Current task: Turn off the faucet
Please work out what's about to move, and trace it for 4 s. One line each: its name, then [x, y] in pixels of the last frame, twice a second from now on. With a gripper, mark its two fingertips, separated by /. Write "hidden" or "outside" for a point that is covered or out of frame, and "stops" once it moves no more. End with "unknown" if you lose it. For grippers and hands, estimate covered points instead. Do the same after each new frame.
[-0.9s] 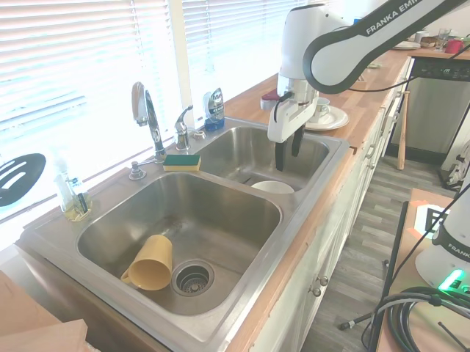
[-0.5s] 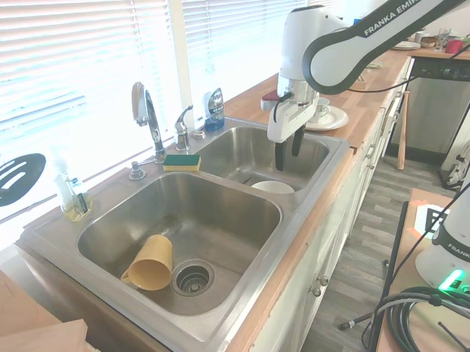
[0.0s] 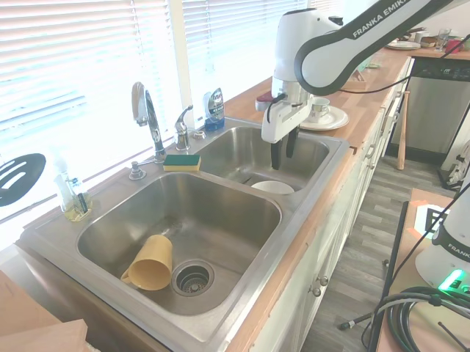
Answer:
robot gripper: [276, 169]/[289, 157] [255, 157]/[263, 151] [231, 142]/[234, 141] [196, 118]/[199, 117] [182, 102]/[185, 102] [183, 108]/[186, 107] [186, 115]/[189, 114] [197, 126]/[200, 125] [219, 150]/[222, 149]

